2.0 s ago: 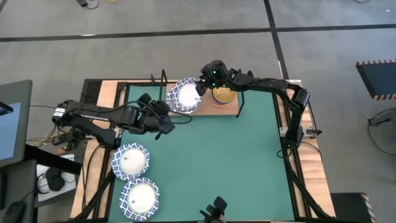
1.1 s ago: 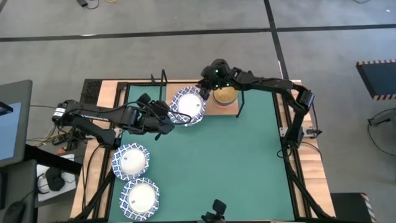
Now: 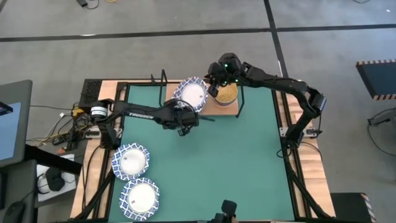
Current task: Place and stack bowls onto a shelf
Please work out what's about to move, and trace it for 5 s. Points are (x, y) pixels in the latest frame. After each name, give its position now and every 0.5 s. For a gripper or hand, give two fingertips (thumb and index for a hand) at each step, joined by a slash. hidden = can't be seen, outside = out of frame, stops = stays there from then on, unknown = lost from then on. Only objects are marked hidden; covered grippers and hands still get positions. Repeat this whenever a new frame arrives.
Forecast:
blue patterned paper bowl: (190, 95) (190, 95) (188, 98) (187, 100) (186, 100) (187, 99) (189, 105) stops
robot's left gripper: (181, 114)/(181, 115) (171, 109)/(172, 110) (164, 97)/(165, 99) (177, 113)/(177, 114) (180, 115)/(180, 116) (181, 121)/(181, 121) (181, 121)/(181, 121) (180, 121)/(180, 121) (175, 117)/(176, 118) (179, 136)/(179, 137) (184, 127)/(184, 127)
robot's right gripper: (204, 80)/(205, 77) (204, 74)/(205, 71) (197, 83)/(197, 81) (197, 74)/(198, 72) (196, 83)/(197, 76) (196, 86)/(198, 81) (196, 89)/(197, 87) (196, 79)/(197, 79) (195, 67)/(198, 61) (191, 89)/(194, 82) (194, 92)/(195, 86)

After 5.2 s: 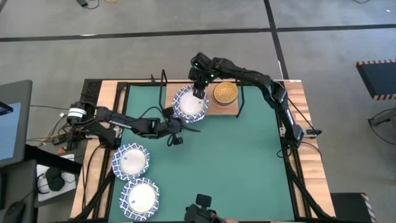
blue patterned paper bowl: (191, 103) (188, 93) (190, 94) (189, 97) (190, 99) stops
robot's left gripper: (184, 122)/(184, 123) (181, 115)/(181, 116) (179, 109)/(179, 109) (171, 109)/(173, 111) (166, 105)/(168, 108) (164, 103)/(167, 106) (160, 101)/(162, 105) (141, 95)/(145, 97) (139, 92)/(143, 95) (138, 93)/(142, 96) (137, 98)/(141, 100)
robot's right gripper: (193, 89)/(194, 87) (192, 79)/(192, 78) (193, 80)/(193, 80) (191, 82)/(191, 81) (196, 90)/(197, 86) (197, 88)/(198, 84) (184, 95)/(185, 91) (186, 98)/(186, 96) (187, 98)/(187, 95) (184, 88)/(184, 85) (181, 85)/(182, 82)

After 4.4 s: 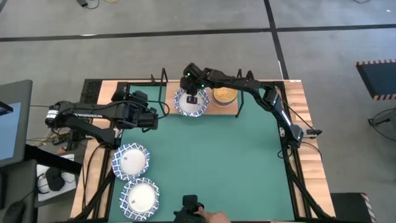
blue patterned paper bowl: (131, 162) (131, 162) (131, 162) (131, 162) (131, 162) (131, 162) (131, 162) (140, 157) (161, 139) (186, 106) (194, 96)
robot's left gripper: (138, 93)/(142, 95) (137, 95)/(141, 98) (139, 112)/(143, 115) (146, 126)/(150, 129) (145, 143)/(146, 145) (142, 146)/(142, 147) (136, 143)/(136, 150) (135, 147)/(135, 148) (150, 128)/(150, 128) (173, 89)/(173, 89) (182, 85)/(182, 85)
robot's right gripper: (185, 92)/(186, 89) (184, 86)/(185, 83) (179, 86)/(180, 83) (190, 100)/(190, 96) (195, 129)/(194, 125) (203, 132)/(203, 127) (202, 132)/(202, 128) (203, 133)/(202, 129) (204, 132)/(203, 128) (219, 124)/(220, 120) (224, 116)/(225, 112)

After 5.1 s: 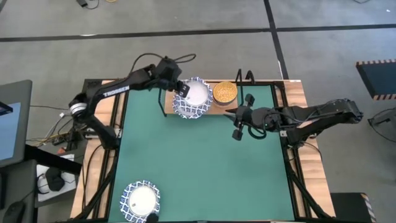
blue patterned paper bowl: (140, 201) (140, 201) (140, 201) (140, 201) (140, 201) (147, 195) (178, 167) (193, 147) (193, 128) (189, 106) (190, 100)
robot's left gripper: (183, 85)/(184, 86) (176, 86)/(182, 89) (167, 108)/(169, 115) (153, 168)/(151, 174) (145, 179)/(144, 185) (146, 179)/(146, 179) (175, 149)/(175, 149) (182, 136)/(182, 136) (183, 133)/(183, 134) (161, 99)/(165, 105) (163, 106)/(168, 111)
robot's right gripper: (224, 115)/(226, 111) (225, 115)/(226, 111) (226, 116)/(228, 112) (225, 122)/(226, 118) (224, 119)/(226, 115) (224, 122)/(226, 119) (213, 141)/(214, 137) (205, 147)/(207, 137) (205, 130)/(205, 129) (202, 81)/(202, 81) (197, 89)/(197, 89)

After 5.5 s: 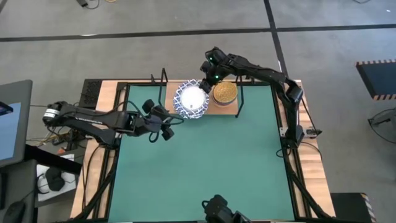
blue patterned paper bowl: (191, 102) (191, 102) (191, 100) (192, 93) stops
blue patterned paper bowl: (191, 102) (191, 102) (191, 100) (192, 92) stops
blue patterned paper bowl: (191, 98) (191, 100) (191, 98) (192, 91) stops
robot's left gripper: (170, 111)/(174, 117) (180, 116)/(183, 122) (189, 119)/(191, 124) (187, 108)/(190, 113) (180, 109)/(183, 115) (166, 121)/(166, 122) (154, 121)/(154, 121) (148, 118)/(148, 119) (148, 120)/(148, 120) (151, 121)/(151, 121) (154, 126)/(154, 126)
robot's right gripper: (199, 88)/(201, 86) (198, 82)/(201, 78) (203, 83)/(205, 78) (224, 83)/(226, 78) (232, 113)/(233, 108) (235, 133)/(236, 129) (248, 122)/(248, 122) (246, 123)/(246, 123) (249, 125)/(249, 125) stops

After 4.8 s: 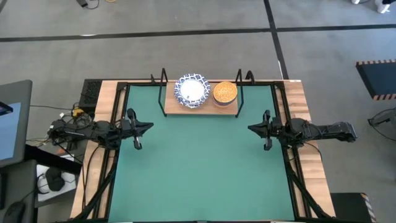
human hand: outside outside outside outside outside outside (2, 222)/(9, 219) (1, 212)/(12, 203) stops
robot's left gripper: (153, 124)/(153, 124) (154, 138)/(154, 138) (154, 143)/(154, 143) stops

